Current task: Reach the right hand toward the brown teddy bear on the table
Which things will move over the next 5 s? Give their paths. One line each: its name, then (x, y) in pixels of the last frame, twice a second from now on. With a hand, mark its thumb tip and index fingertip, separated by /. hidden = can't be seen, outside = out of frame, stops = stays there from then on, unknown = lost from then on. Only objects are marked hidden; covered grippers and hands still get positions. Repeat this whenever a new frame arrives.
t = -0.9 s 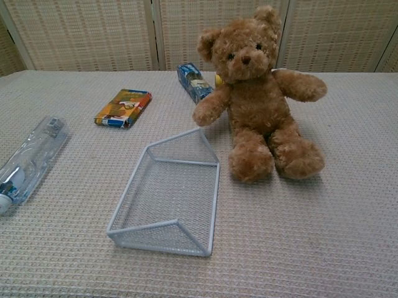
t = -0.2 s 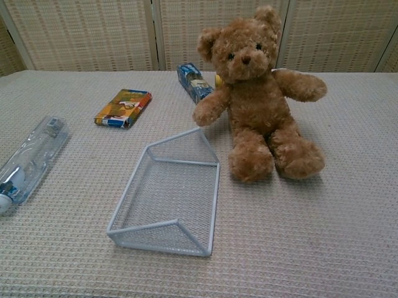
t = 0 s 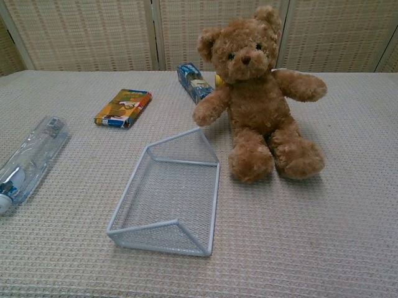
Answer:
five-fingered robot hand: outside (369, 100)/(360, 62) (332, 102)/(323, 68) (307, 105)/(303, 74) (310, 94)/(308, 70) (310, 105)/(309, 81) (305, 108)/(305, 83) (308, 101)/(307, 76) (311, 95)/(309, 71) (311, 97)/(307, 70) (309, 104)/(303, 74)

